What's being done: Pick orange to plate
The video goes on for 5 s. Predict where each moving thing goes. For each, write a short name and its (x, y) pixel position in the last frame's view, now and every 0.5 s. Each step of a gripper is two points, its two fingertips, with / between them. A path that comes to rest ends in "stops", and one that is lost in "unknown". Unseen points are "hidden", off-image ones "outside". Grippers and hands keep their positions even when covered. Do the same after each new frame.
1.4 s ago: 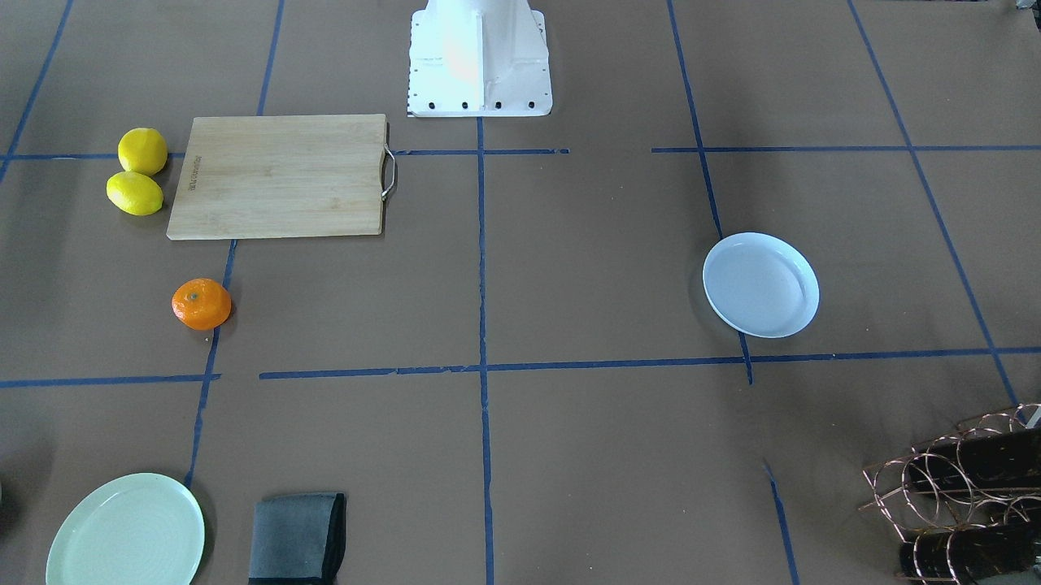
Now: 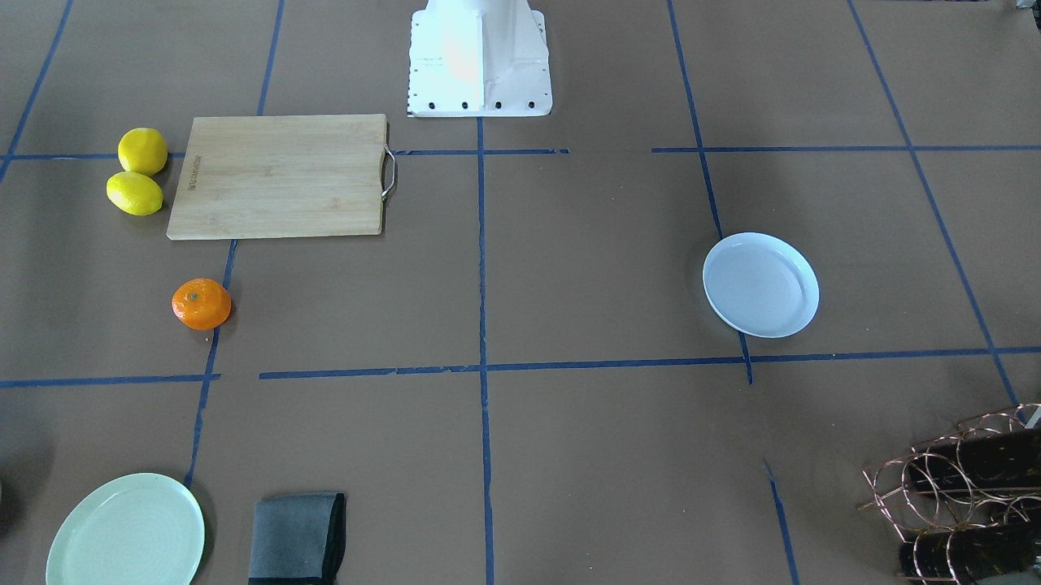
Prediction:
pale blue plate: (760, 284) (760, 284) (760, 284) (760, 284) (760, 284) (760, 284) (746, 285) (709, 293) (586, 328) (518, 320) (481, 315)
robot's left gripper: outside outside (993, 267)/(926, 243) (870, 273)/(822, 266) (834, 284)/(803, 284) (823, 286)/(795, 286) (805, 288)/(804, 288) (767, 297)/(766, 297) (639, 322)/(637, 322) (542, 311)/(541, 311) (538, 304)/(531, 305)

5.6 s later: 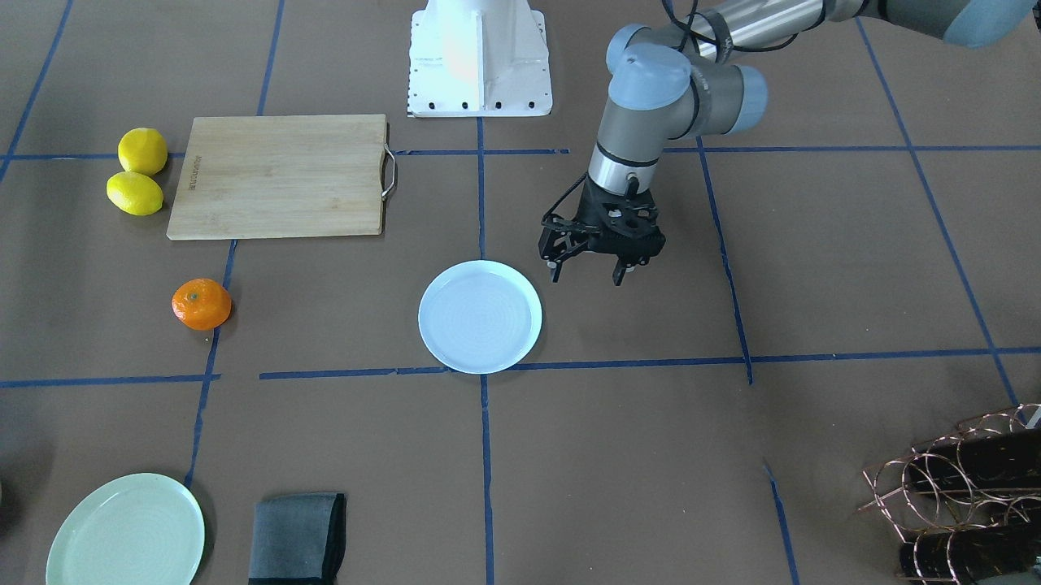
orange: (202, 304) (202, 304) (202, 304) (202, 304) (202, 304) (202, 304) (202, 304) (202, 304) (202, 304) (250, 307) (338, 312)
robot's left gripper: (640, 284)/(580, 278) (906, 297)/(828, 279) outside outside outside stops
robot's right gripper: outside outside outside outside outside (122, 279)/(49, 303) (204, 283)/(138, 301) (217, 285)/(153, 302) (223, 297)/(160, 312) (229, 305)/(174, 319) (292, 313)/(243, 325)

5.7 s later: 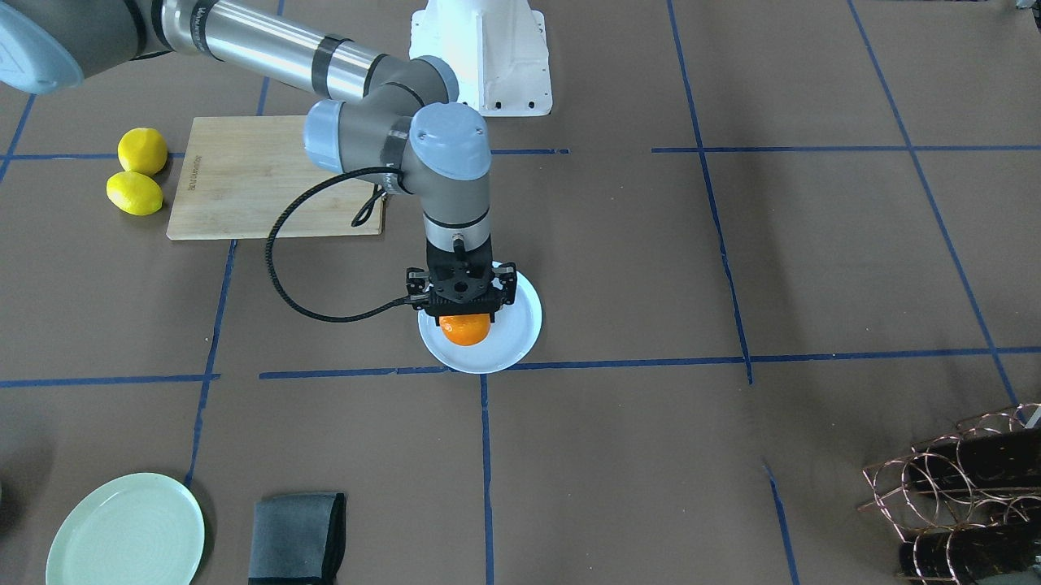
orange: (465, 320) (476, 318) (486, 315) stops
robot's right gripper: (486, 325)/(438, 329) (506, 320)/(461, 321) (511, 321)/(452, 323) (432, 340)/(362, 351) (164, 343)/(75, 374) outside outside outside outside outside outside

